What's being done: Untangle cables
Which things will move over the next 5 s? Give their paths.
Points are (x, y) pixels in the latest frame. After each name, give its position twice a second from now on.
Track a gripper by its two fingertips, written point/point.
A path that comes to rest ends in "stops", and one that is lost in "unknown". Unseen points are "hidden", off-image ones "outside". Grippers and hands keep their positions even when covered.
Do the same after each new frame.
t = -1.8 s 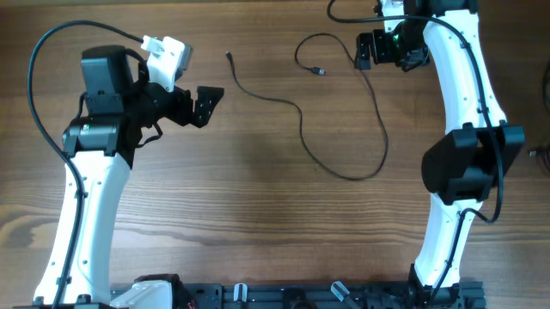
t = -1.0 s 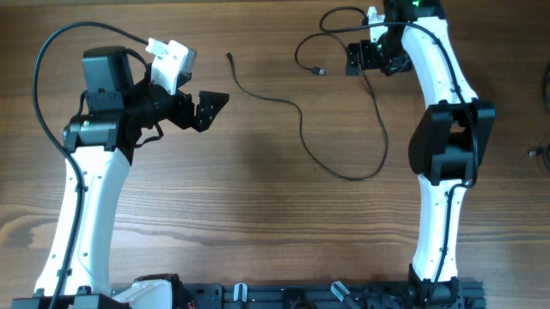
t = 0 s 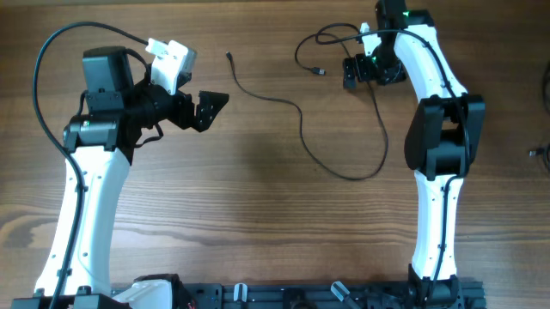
black USB cable: (321, 108) (321, 108) (320, 109) (312, 114) (302, 120) (294, 124) (294, 124) (293, 125) (293, 127) (303, 120) (346, 102)
robot's right gripper: (346, 85)/(379, 81) (346, 88)/(380, 84) (338, 93)/(370, 88) (321, 103)/(352, 94) (297, 115)/(326, 103) (280, 119)/(311, 104) (282, 113)/(315, 100) (291, 112)/(309, 106) (300, 109)/(300, 109) (309, 102)/(310, 102) (358, 63)/(359, 63)

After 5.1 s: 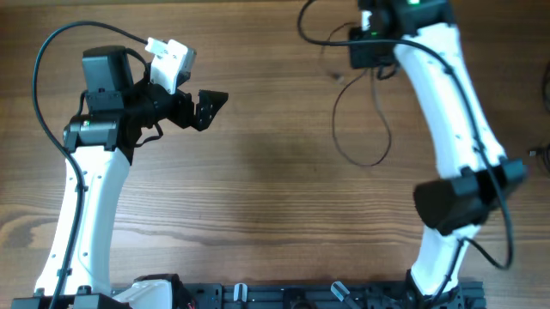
black USB cable: (357, 98) (433, 100) (517, 133) (540, 172) (537, 187) (530, 193) (517, 191) (512, 191) (510, 195) stops
robot's right gripper: (374, 54)/(374, 54) (481, 51)/(482, 51) outside outside outside outside outside outside outside outside outside

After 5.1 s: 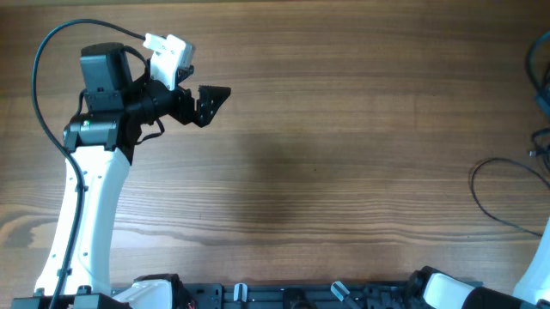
robot's left gripper: (195, 69)/(229, 90) (195, 69)/(229, 90) (177, 65)/(217, 82) (158, 69)/(206, 79) (167, 57)/(217, 65) (182, 66)/(226, 68) (167, 73)/(210, 71) (169, 73)/(212, 76) stops
robot's right gripper: outside (472, 75)/(511, 99) (404, 67)/(456, 78) (382, 66)/(436, 71) (355, 55)/(403, 57) (341, 65)/(384, 66) (331, 72)/(373, 72) (337, 69)/(380, 71) stops

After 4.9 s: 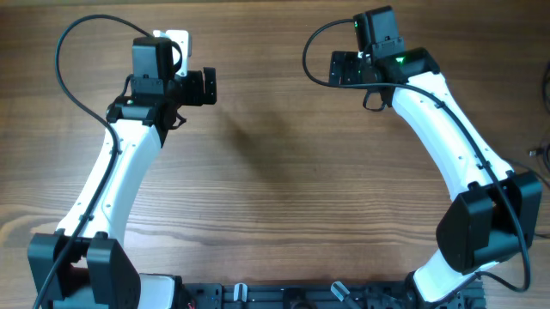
robot's left gripper: (169, 74)/(212, 77) (164, 70)/(209, 71) (155, 116)/(202, 118) (147, 144)/(195, 146) (136, 152)/(184, 151) (131, 155)/(179, 153) (143, 165)/(187, 161) stops

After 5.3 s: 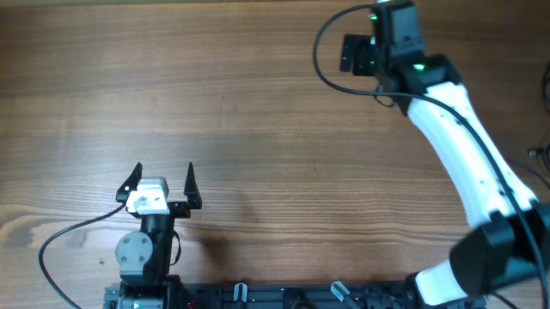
robot's right gripper: (352, 46)/(398, 49) (374, 66)/(422, 72) (397, 109)/(445, 113) (392, 145)/(438, 145) (402, 150)/(448, 150) (399, 154)/(445, 152) (397, 157)/(443, 155) stops

